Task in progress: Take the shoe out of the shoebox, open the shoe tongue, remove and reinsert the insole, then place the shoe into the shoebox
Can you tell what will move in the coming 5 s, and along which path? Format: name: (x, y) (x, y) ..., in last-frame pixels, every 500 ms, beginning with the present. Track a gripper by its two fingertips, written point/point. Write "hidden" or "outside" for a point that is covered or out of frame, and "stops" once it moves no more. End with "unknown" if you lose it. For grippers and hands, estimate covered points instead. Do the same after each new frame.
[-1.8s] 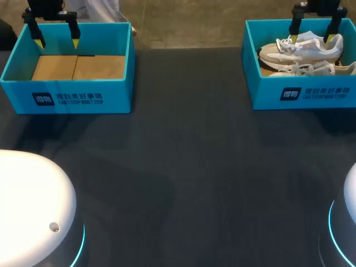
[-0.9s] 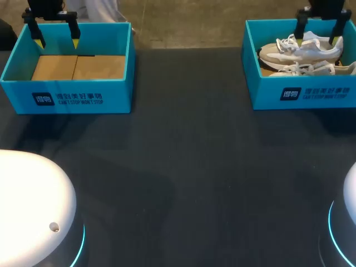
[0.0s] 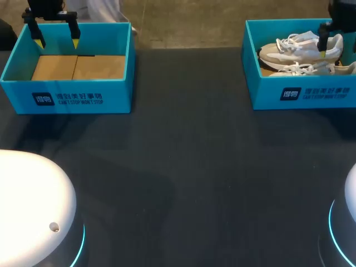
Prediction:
white sneaker: (313, 78) (313, 78) (313, 78) (313, 78) (313, 78) (313, 78) (313, 78) (313, 78) (312, 78) (311, 75) (312, 64)
robot's right gripper: (325, 57)/(353, 52) (333, 62)/outside (344, 65)/outside (346, 70)/outside (345, 73)/outside (344, 76)/outside (344, 78)/outside (344, 82)/outside (348, 83)/outside (348, 82)/(354, 82) (355, 64)/outside

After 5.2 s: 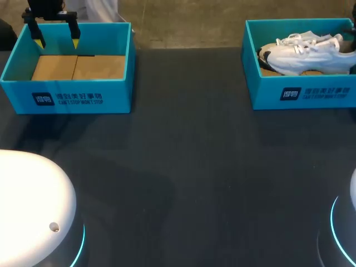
white sneaker: (314, 58) (315, 51) (316, 45) (315, 44) (305, 64) (287, 104) (278, 112) (256, 134) (230, 157) (208, 174) (199, 184)
robot's right gripper: outside outside outside outside outside (347, 107)/(352, 106) (344, 111)/(348, 112) (313, 140)/(318, 141) (283, 167)/(287, 168) (263, 173)/(267, 173) (253, 181)/(256, 181)

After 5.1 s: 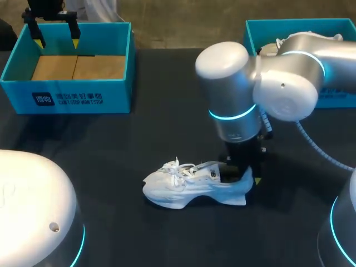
robot's right gripper: (252, 182)/(255, 182) (251, 186)/(255, 185) (244, 186)/(253, 186) (231, 178)/(264, 177) (243, 161)/(274, 154) (260, 163)/(280, 150) (270, 168)/(277, 155) (273, 178)/(279, 160) (273, 187)/(279, 164) (272, 191)/(274, 165) (265, 201)/(268, 175)

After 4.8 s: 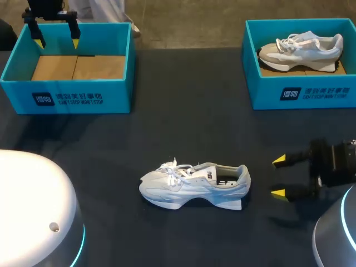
robot's right gripper: (273, 194)/(274, 168) (258, 205)/(261, 180) (249, 200)/(254, 176) (244, 202)/(250, 179) (238, 203)/(243, 178) (235, 201)/(240, 176) (231, 202)/(235, 176) (226, 201)/(229, 176) (226, 199)/(229, 178) (224, 198)/(225, 176) (223, 196)/(224, 174)

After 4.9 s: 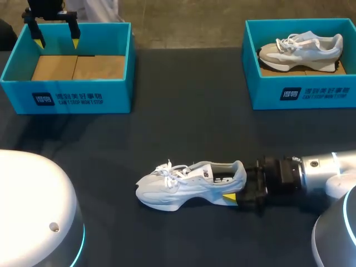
robot's left gripper: (46, 46)/(74, 46) (46, 46)/(74, 46) (66, 54)/(96, 52) (95, 66)/(124, 65) (96, 66)/(125, 65) (121, 93)/(151, 91) (146, 117)/(177, 116) (169, 134)/(202, 134) (174, 139)/(207, 140) (184, 158)/(216, 162) (186, 166)/(217, 171)

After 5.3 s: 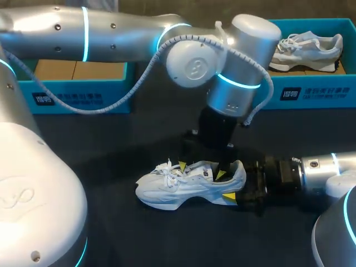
robot's left gripper: (184, 170)/(214, 176) (183, 173)/(206, 178) (184, 172)/(199, 174) (183, 170)/(187, 170) (168, 170)/(170, 170) (153, 175)/(154, 175) (148, 183)/(153, 181) (136, 176)/(163, 167) (148, 155)/(167, 155) (174, 152)/(175, 152) (180, 152)/(180, 152)

